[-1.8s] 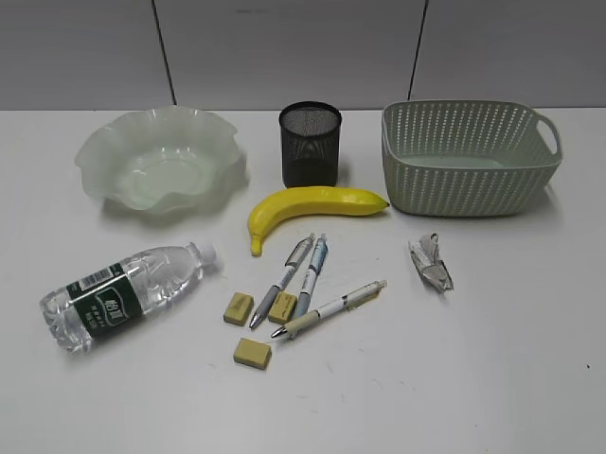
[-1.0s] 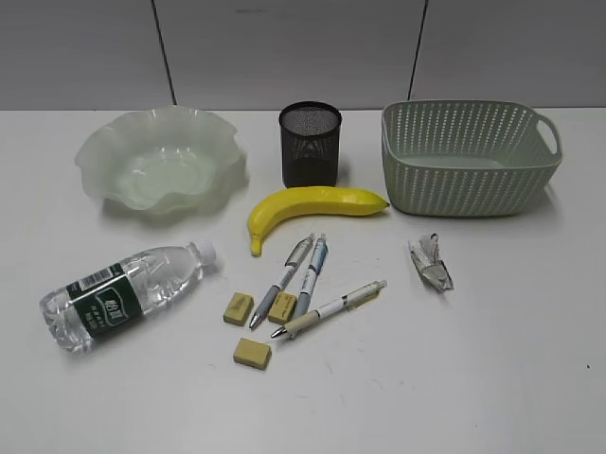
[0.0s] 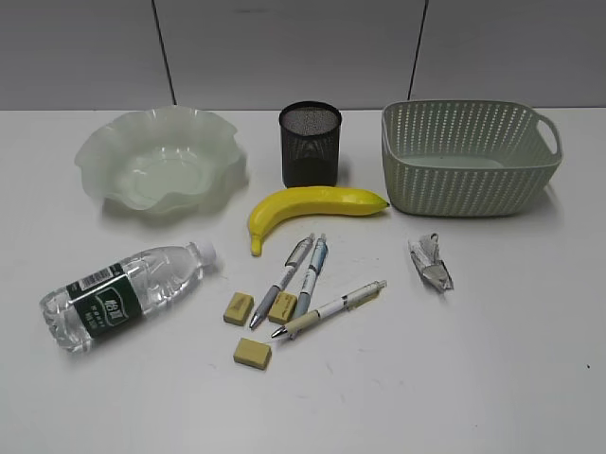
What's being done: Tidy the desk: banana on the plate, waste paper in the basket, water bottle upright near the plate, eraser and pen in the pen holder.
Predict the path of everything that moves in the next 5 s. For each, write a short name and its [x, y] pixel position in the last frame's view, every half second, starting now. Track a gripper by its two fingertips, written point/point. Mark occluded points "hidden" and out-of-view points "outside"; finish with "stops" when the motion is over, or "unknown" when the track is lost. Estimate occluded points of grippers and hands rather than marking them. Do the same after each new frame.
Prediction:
yellow banana: [311, 206] [311, 206] [311, 206] [311, 206] [311, 206] [313, 208] [316, 211] [312, 174] [202, 101] [165, 135] [164, 151]
robot's left gripper: outside outside [16, 107]/[48, 112] [152, 131]/[187, 149] [241, 165]/[271, 185] [264, 196]/[291, 218] [280, 211]/[302, 233] [272, 175]/[286, 190] [161, 98]/[180, 111] [123, 141]/[142, 150] [119, 140]/[150, 154]

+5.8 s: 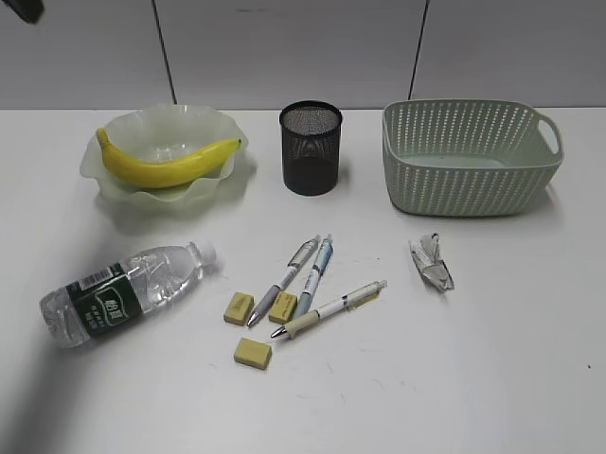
crumpled waste paper: [431, 263] [431, 263] [431, 263] [431, 263] [431, 263] [431, 263] [431, 263] [431, 263] [434, 262] [445, 156] [448, 96]
robot's left gripper: outside/[31, 12] outside outside outside stops
robot's right gripper: outside outside outside outside outside [474, 220]/[521, 210] [435, 257]/[477, 248] [426, 268]/[463, 254] [433, 273]/[450, 266] [449, 211]/[450, 211] [444, 85]/[444, 85]

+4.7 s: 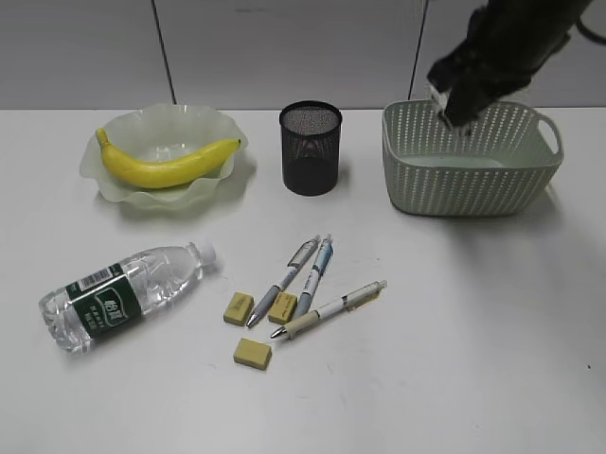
crumpled waste paper: [450, 110] [443, 120] [430, 162] [426, 171] stops
robot's left gripper: outside outside outside outside outside outside outside outside outside/[40, 208] [100, 245]/[123, 283] [116, 264]/[138, 299]
robot's right gripper: [454, 118]/[455, 117] [439, 113]/[441, 113] [430, 133]/[476, 119] [496, 68]/[556, 56] outside outside outside stops

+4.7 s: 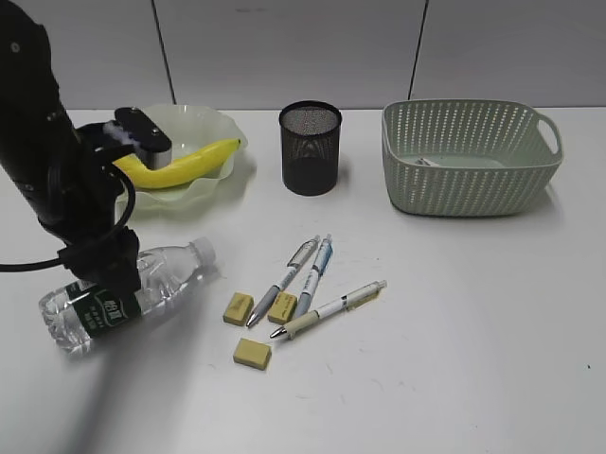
clear water bottle with green label: [124, 295] [124, 295] [124, 295] [122, 276] [118, 178] [72, 187] [86, 193] [153, 222] [164, 211] [163, 212] [136, 234]
robot's left gripper: [104, 250]/[127, 287] [119, 273]/[141, 309] [130, 277]/[147, 306] [125, 275]/[145, 303] [121, 165]/[154, 189] [59, 173]/[108, 180] [70, 187]/[118, 190] [143, 212]/[183, 220] [152, 202]/[191, 208] [150, 203]/[190, 209] [124, 250]/[176, 260]

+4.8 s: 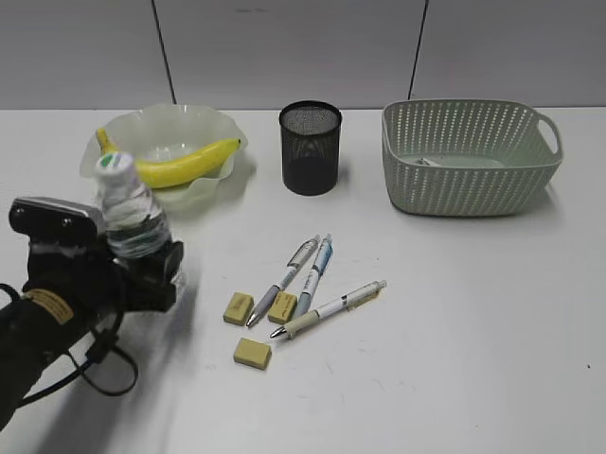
clear water bottle with green label: [139, 232] [128, 238] [120, 243] stops
robot's left gripper: [131, 236]/[178, 245] [110, 241]/[165, 251] [80, 251]/[137, 259] outside/[54, 268] outside outside outside stops
robot's right gripper: outside outside outside outside outside outside outside [531, 240]/[578, 222] [387, 157]/[440, 162] [343, 92]/[396, 121] [328, 186]/[389, 208]

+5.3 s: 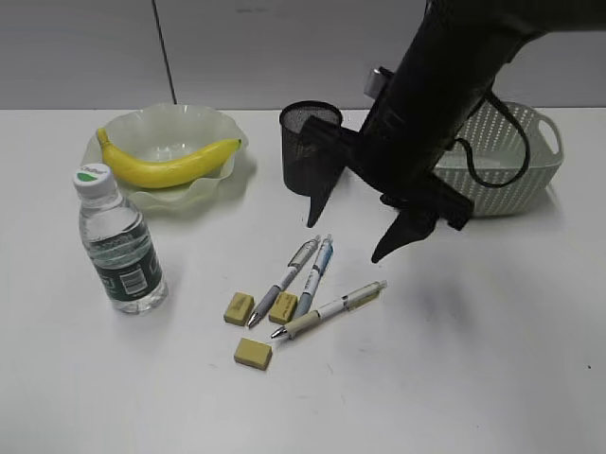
white pen with beige grip: [330, 308] [330, 308] [330, 308] [330, 308] [330, 308] [354, 245] [339, 95] [308, 68] [303, 95] [306, 138] [306, 151]
robot's right gripper: [314, 218]/[370, 250] [326, 263]/[374, 297] [336, 267]/[376, 302] [330, 290]/[370, 324] [334, 299]/[359, 321] [351, 251]/[361, 256] [348, 55]/[359, 56] [293, 47]/[302, 45] [302, 77]/[313, 74] [318, 70]/[362, 59] [374, 73]/[421, 46]

